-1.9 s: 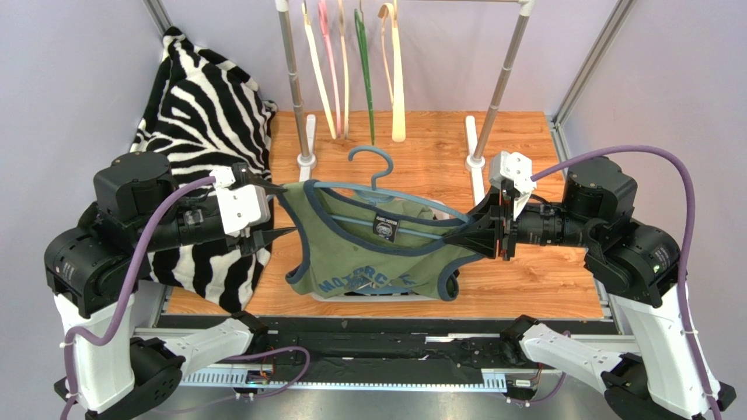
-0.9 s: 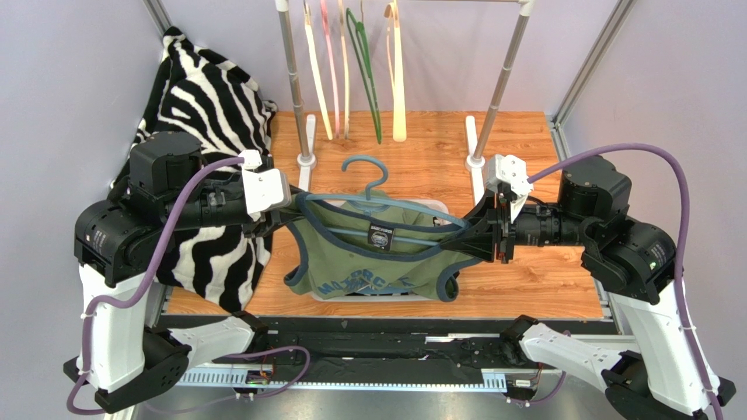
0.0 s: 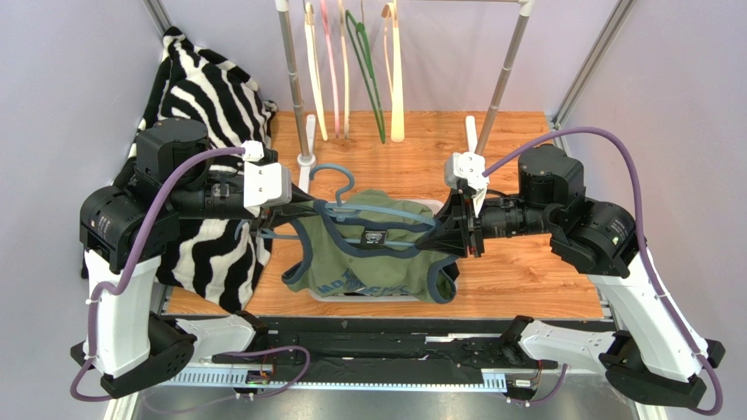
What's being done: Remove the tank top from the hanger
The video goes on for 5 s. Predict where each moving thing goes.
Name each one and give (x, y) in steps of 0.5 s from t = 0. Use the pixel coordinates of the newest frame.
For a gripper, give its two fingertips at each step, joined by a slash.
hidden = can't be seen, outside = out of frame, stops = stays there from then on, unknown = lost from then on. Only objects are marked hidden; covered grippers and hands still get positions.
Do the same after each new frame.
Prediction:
green tank top: (370, 250) (368, 249) (364, 249) (361, 247) (358, 244) (359, 243) (364, 246) (366, 248) (366, 249) (369, 247) (371, 233)
blue plastic hanger: (347, 217) (334, 213) (325, 207) (325, 200) (331, 193) (340, 189) (351, 202) (351, 211) (350, 213) (361, 210) (406, 189)
robot's left gripper: (320, 203)/(321, 212) (313, 203)/(313, 204) (304, 194)/(304, 195) (298, 191)/(298, 192) (295, 181)/(295, 182) (314, 171)/(315, 172) (327, 189)/(327, 190) (328, 194)/(328, 195) (326, 195)/(326, 195) (338, 190)/(338, 191) (320, 128)/(339, 179)
robot's right gripper: (416, 245)/(416, 239) (429, 240)/(440, 210) (437, 224)/(439, 221) (442, 222)/(442, 222) (448, 237)/(448, 237) (455, 236)/(473, 216) (465, 207)/(489, 171) (421, 229)/(431, 193) (406, 232)/(408, 218) (420, 223)/(420, 221) (454, 211)/(456, 209)

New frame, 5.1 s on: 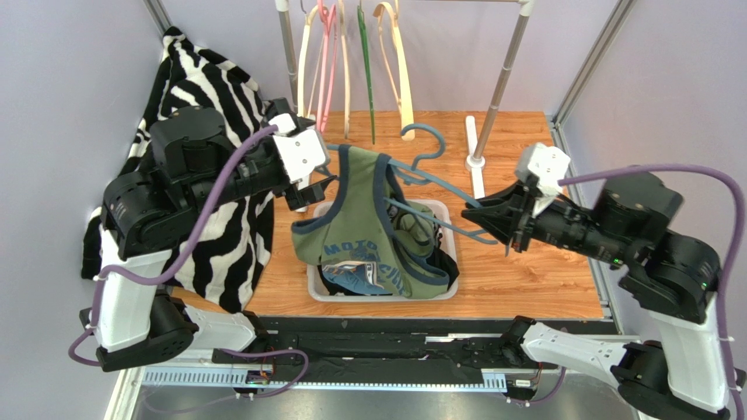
green tank top: (371, 231) (380, 219) (381, 221) (381, 223) (380, 223) (373, 214) (366, 217) (370, 223) (376, 246) (376, 254) (377, 254)
blue plastic hanger: (411, 187) (422, 173) (425, 173) (428, 175) (430, 181) (444, 184) (489, 197) (516, 183) (534, 171) (542, 167) (533, 167)
robot's left gripper: (316, 125)/(337, 176) (337, 168)/(350, 213) (357, 144)/(378, 179) (389, 161)/(398, 177) (382, 166)/(382, 166) (343, 142)/(343, 142) (332, 134)/(332, 134) (378, 153)/(378, 153) (387, 211)/(388, 215) (392, 221)/(394, 229) (385, 242)/(388, 256)
robot's right gripper: (462, 210)/(463, 208) (477, 200)/(479, 197) (479, 199)/(480, 197) (479, 201)/(481, 198) (481, 205)/(483, 203) (492, 211)/(493, 209) (549, 243)/(551, 241) (564, 232)/(566, 230) (577, 223)/(579, 221) (576, 217)/(579, 216) (556, 216)/(559, 215)

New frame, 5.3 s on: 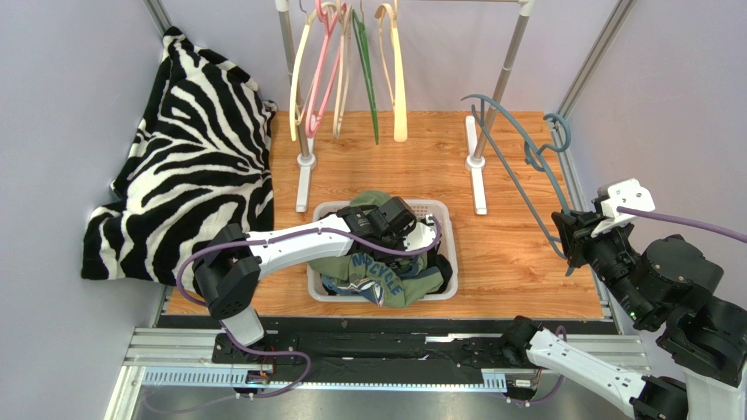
blue plastic hanger: (528, 167) (514, 165) (509, 154) (498, 129) (478, 93) (462, 64) (459, 48) (458, 43) (458, 44) (463, 50) (479, 55)
robot's left gripper: (383, 238)/(387, 258) (380, 222)/(387, 251) (378, 195)/(388, 236) (274, 121)/(309, 172) (213, 120)/(261, 157) (214, 84)/(266, 113) (213, 100)/(257, 112) (250, 130)/(283, 136) (258, 137)/(290, 142) stops
robot's right gripper: (551, 212)/(554, 211) (538, 206)/(540, 205) (534, 192)/(536, 191) (517, 165)/(520, 165) (499, 124)/(502, 123) (482, 99)/(484, 99) (475, 84)/(478, 83) (475, 78)/(477, 78) (473, 78)/(475, 79) (473, 86)/(475, 86) (477, 113)/(491, 114)

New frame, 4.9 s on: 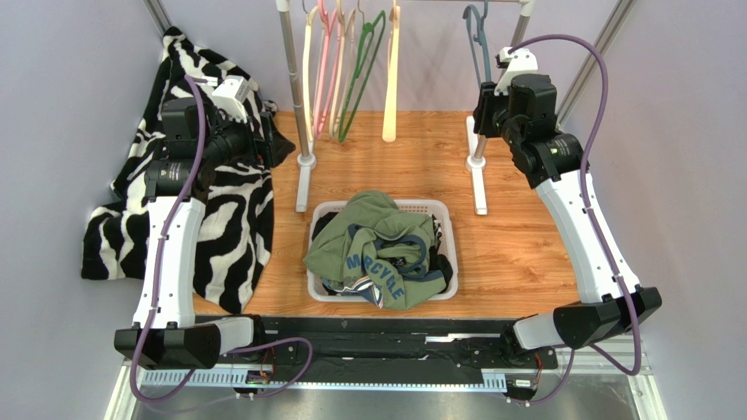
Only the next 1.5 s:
robot's left gripper: (262, 139)/(293, 145) (276, 134)/(306, 143) (282, 143)/(310, 156) (274, 155)/(304, 172)
robot's right gripper: (476, 112)/(488, 113) (489, 122)/(522, 123) (467, 185)/(500, 176) (480, 199)/(520, 194)

